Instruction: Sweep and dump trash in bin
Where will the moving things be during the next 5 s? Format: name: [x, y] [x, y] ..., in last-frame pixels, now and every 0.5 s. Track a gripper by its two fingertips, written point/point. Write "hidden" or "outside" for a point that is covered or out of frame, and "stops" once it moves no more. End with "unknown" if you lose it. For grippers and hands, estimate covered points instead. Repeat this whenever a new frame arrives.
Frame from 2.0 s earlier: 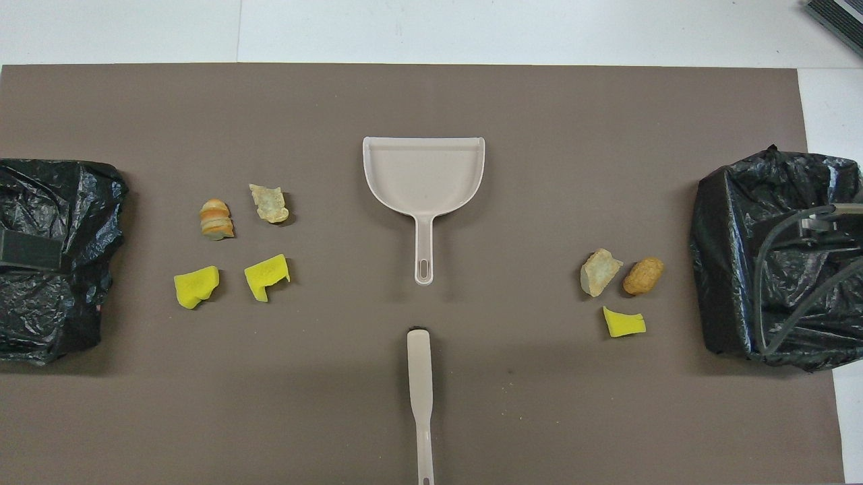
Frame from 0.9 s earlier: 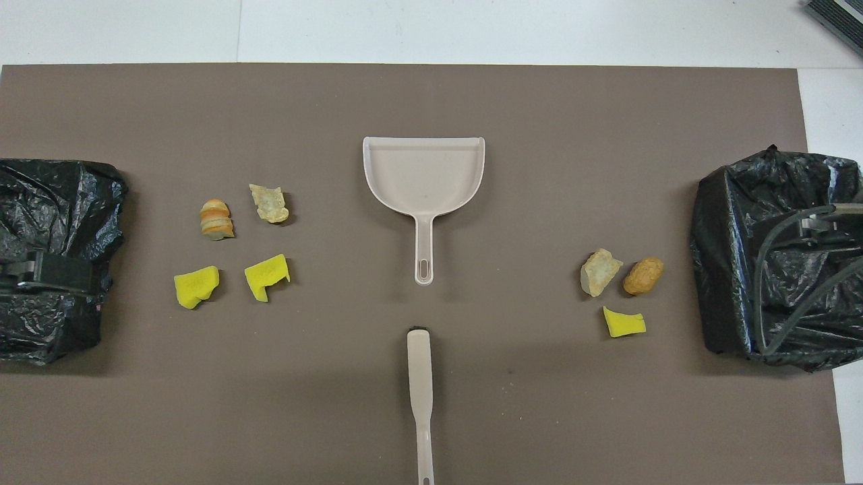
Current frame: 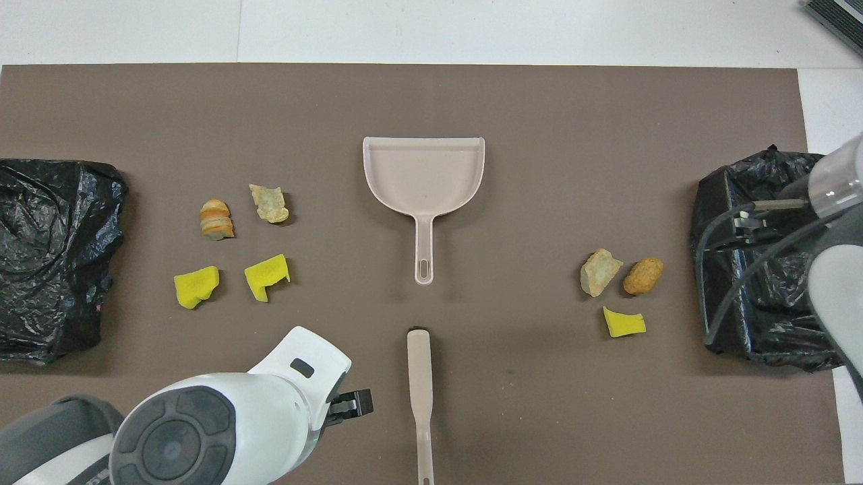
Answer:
beige hand brush: [421, 403] [421, 403] [421, 403] [421, 403] [421, 403] [420, 402] [404, 393] [292, 340] [199, 294] [138, 266] [134, 271]
robot's left gripper: [351, 402]/[285, 417] [422, 428]/[364, 439] [445, 433]/[392, 440] [458, 457]/[406, 463] [445, 449]/[415, 453] [431, 439]/[417, 442] [385, 411]/[371, 416] [277, 364]/[261, 368] [168, 318]/[151, 322] [145, 305]/[129, 308] [140, 311]/[124, 313]
robot's right gripper: [775, 247]/[702, 248] [681, 216]/[618, 218] [616, 206]/[558, 207] [615, 206]/[558, 208] [615, 207]/[558, 208] [610, 208]/[553, 209] [552, 213]/[497, 215] [473, 234]/[419, 232] [445, 242]/[397, 243] [437, 248]/[416, 249] [444, 252]/[427, 256]

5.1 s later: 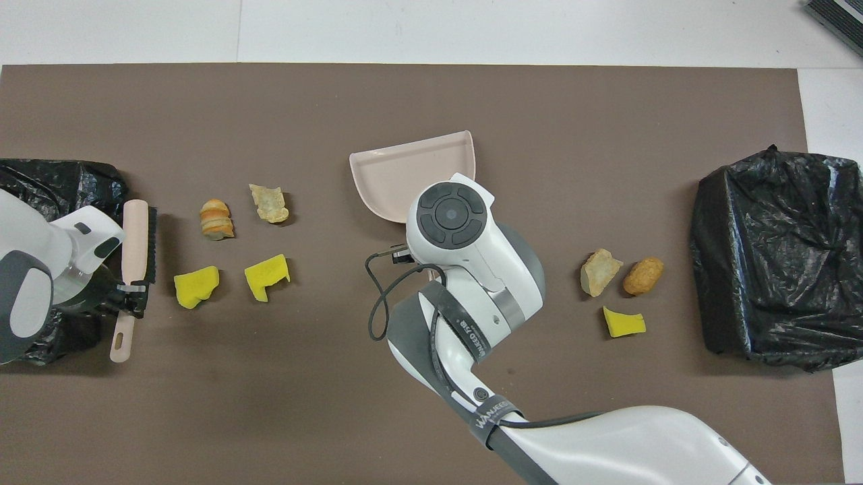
beige dustpan: [417, 186] [425, 211] [443, 223] [446, 236] [446, 253] [445, 257] [442, 258] stops
beige hand brush: [134, 272] [195, 295] [265, 310] [252, 288] [204, 240] [200, 222] [259, 239] [299, 259] [353, 288] [350, 290] [342, 317]
orange striped bread piece: [216, 218] [220, 218] [235, 214] [235, 214] [235, 214] [234, 212] [287, 226] [327, 244] [385, 262] [410, 269] [410, 269]
pale bread piece: [270, 203] [270, 203] [270, 203] [270, 203] [270, 203] [270, 203] [309, 202] [341, 203] [364, 206] [372, 207] [372, 207]
yellow sponge piece: [196, 286] [230, 290] [300, 293] [318, 290] [329, 283] [330, 282] [330, 282] [334, 282] [373, 295] stops
yellow sponge piece: [267, 276] [271, 275] [330, 260] [346, 253] [359, 244] [361, 243] [361, 243] [368, 243] [410, 235] [430, 232] [430, 232]
robot's left gripper: [145, 315]/[129, 317] [203, 330]/[188, 331] [305, 348]/[291, 351] [319, 327]/[304, 331] [220, 275]/[205, 278] [203, 256]/[189, 256] [258, 269]/[245, 269] [325, 307]/[311, 306] [374, 331]/[360, 333] [369, 331]/[355, 336] [327, 358]/[314, 364]
robot's right gripper: [452, 254]/[436, 259] [497, 246]/[486, 260] [531, 239]/[527, 255] [524, 239]/[525, 255] [522, 241]/[523, 257] [522, 241]/[523, 258] [518, 243]/[520, 259] [513, 245]/[514, 261] stops

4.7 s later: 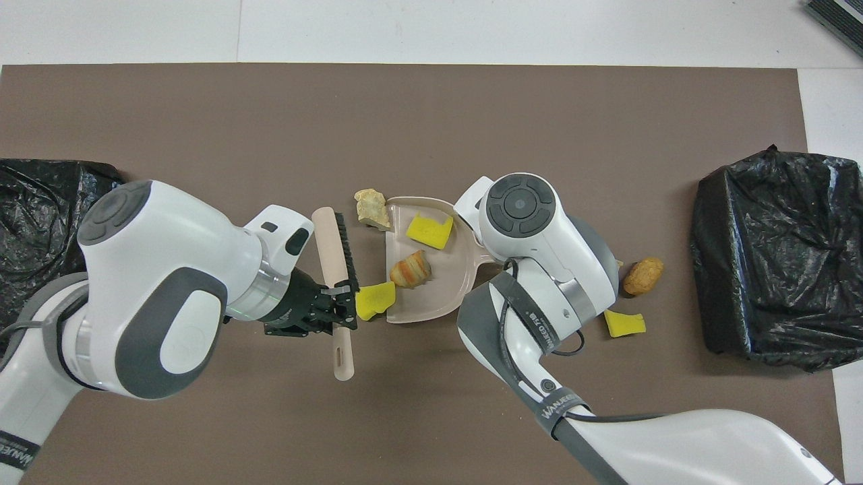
beige hand brush: [336, 284] [346, 335] [358, 367] [376, 349] [353, 288] [323, 243] [328, 253] [354, 290] [362, 298] [323, 234] [337, 219]
orange striped bread piece: [410, 269] [410, 269] [410, 269] [415, 266] [421, 258] [422, 254] [422, 253] [422, 253] [414, 249] [420, 252] [427, 255]
yellow sponge piece: [375, 299] [375, 299] [377, 300] [400, 298] [404, 290] [387, 284] [387, 284] [387, 284] [413, 282] [427, 286] [434, 288]
yellow sponge piece: [430, 232] [430, 232] [430, 232] [430, 230] [432, 224] [434, 219] [434, 218] [434, 218] [419, 212] [421, 214] [426, 217]
robot's left gripper: [347, 319]/[333, 324] [340, 383]/[327, 389] [398, 400]/[384, 405] [424, 374]/[410, 377] [327, 307]/[312, 306] [324, 270]/[310, 269] [341, 303]/[328, 303] [392, 339]/[378, 340] [395, 347]/[380, 349] [309, 271]/[295, 269] [338, 256]/[325, 254]

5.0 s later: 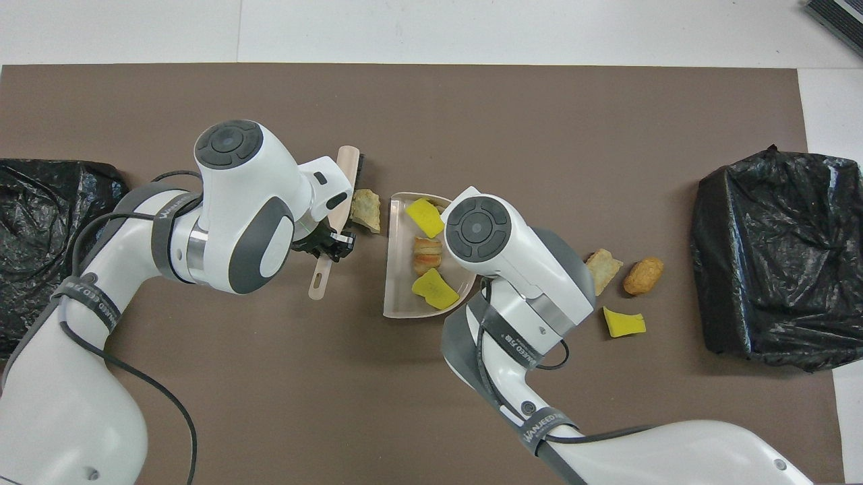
beige dustpan: [436, 257] [430, 256] [426, 252] [451, 227] [536, 213] [675, 205] [775, 226] [847, 248] [854, 250] [859, 248] [860, 204]
beige hand brush: [337, 217] [342, 249] [353, 268] [309, 278] [340, 343] [378, 380] [393, 386] [402, 386] stops
orange striped bread piece: [427, 255] [422, 253] [417, 251] [464, 238] [556, 226] [693, 223] [791, 242] [859, 260] [814, 268] [760, 276] [760, 276]
pale bread piece: [365, 210] [381, 222] [392, 241] [439, 227] [528, 215] [667, 207] [769, 227] [839, 247] [817, 253] [790, 261] [790, 261]
yellow sponge piece: [434, 288] [429, 287] [422, 284] [447, 264] [536, 251] [670, 246] [773, 265] [845, 283] [827, 296] [805, 311] [805, 311]
yellow sponge piece: [426, 217] [425, 216] [421, 213] [453, 192] [537, 176] [673, 167] [775, 187] [848, 207] [846, 213] [841, 219] [838, 232]
robot's left gripper: [337, 255]/[324, 253] [339, 289]/[326, 287] [374, 321]/[360, 319] [312, 317]/[296, 316] [346, 384]/[330, 385] [393, 421]/[378, 422] [410, 423]/[396, 424] [409, 421]/[395, 421] [410, 417]/[396, 419] [414, 415]/[388, 418] [401, 356]/[351, 370]
robot's right gripper: [515, 249]/[515, 266] [509, 250]/[508, 266] [495, 251]/[493, 268] [529, 223]/[529, 240] [628, 203]/[629, 221] [781, 192]/[782, 211] outside outside outside outside outside

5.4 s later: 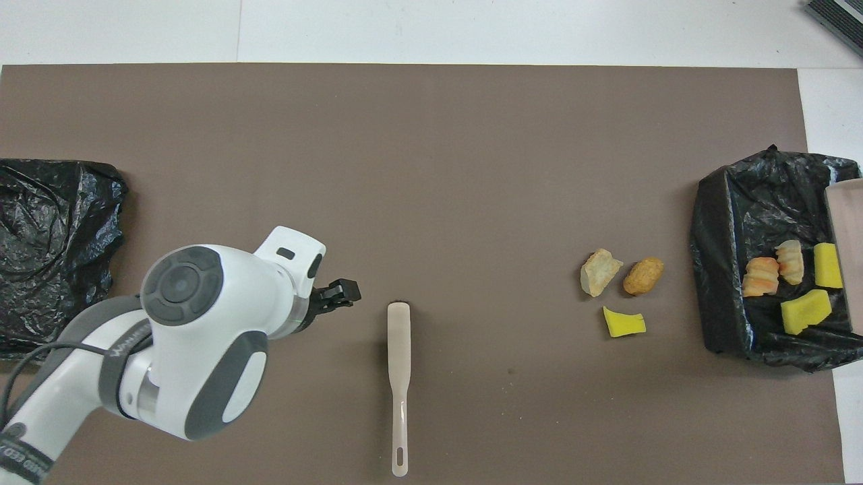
beige dustpan: [855, 253] [811, 243] [759, 219] [750, 214] [735, 201] [671, 198] [585, 198] [514, 194] [444, 190] [435, 182] [433, 183]
robot's left gripper: [348, 299]/[298, 319] [277, 279]/[222, 289] [218, 275]/[163, 276] [164, 259]/[101, 261] [95, 257]/[16, 259] [78, 259]/outside stops
robot's right gripper: outside outside outside outside/[854, 280] [814, 280]/[794, 291] [721, 283]/[701, 288] [610, 280]/[590, 282] [511, 274]/[493, 274] [453, 265]/[436, 264] [447, 250]/[424, 249] [455, 258]/[405, 258]

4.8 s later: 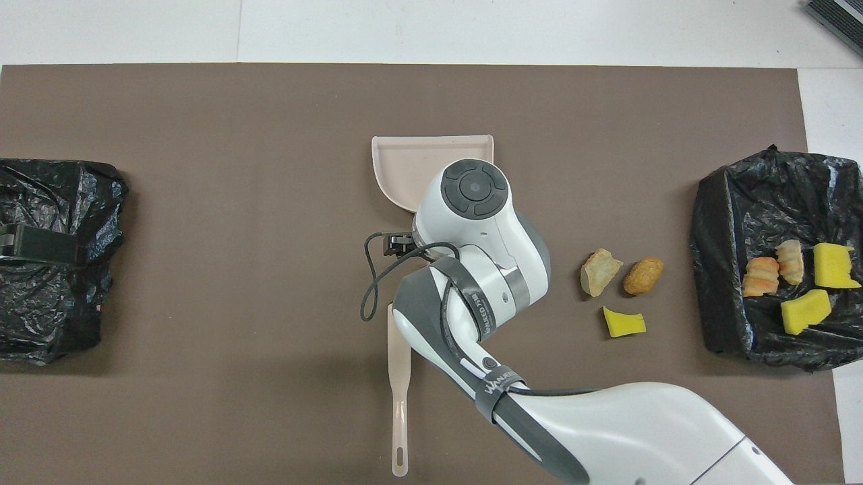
beige hand brush: [399, 381] [399, 381] [399, 381] [399, 381] [399, 381] [399, 381] [399, 381] [414, 386] [477, 381] [565, 349] [627, 321]
robot's left gripper: [77, 257]/outside [77, 256]/outside [77, 257]/outside [77, 257]/outside [79, 258]/outside [114, 231]/[34, 228] [139, 215]/[62, 211] [161, 197]/[85, 191] [273, 182]/[206, 174] [437, 220]/[380, 215] [469, 250]/[417, 244]
robot's right gripper: [450, 254]/[404, 254] [454, 281]/[401, 279] [438, 346]/[383, 341] [436, 396]/[385, 393] [430, 415]/[385, 413] [423, 420]/[386, 418] [413, 424]/[389, 424] [416, 430]/[402, 429] [482, 429]/[466, 427] [577, 386]/[561, 383] [639, 358]/[623, 356]

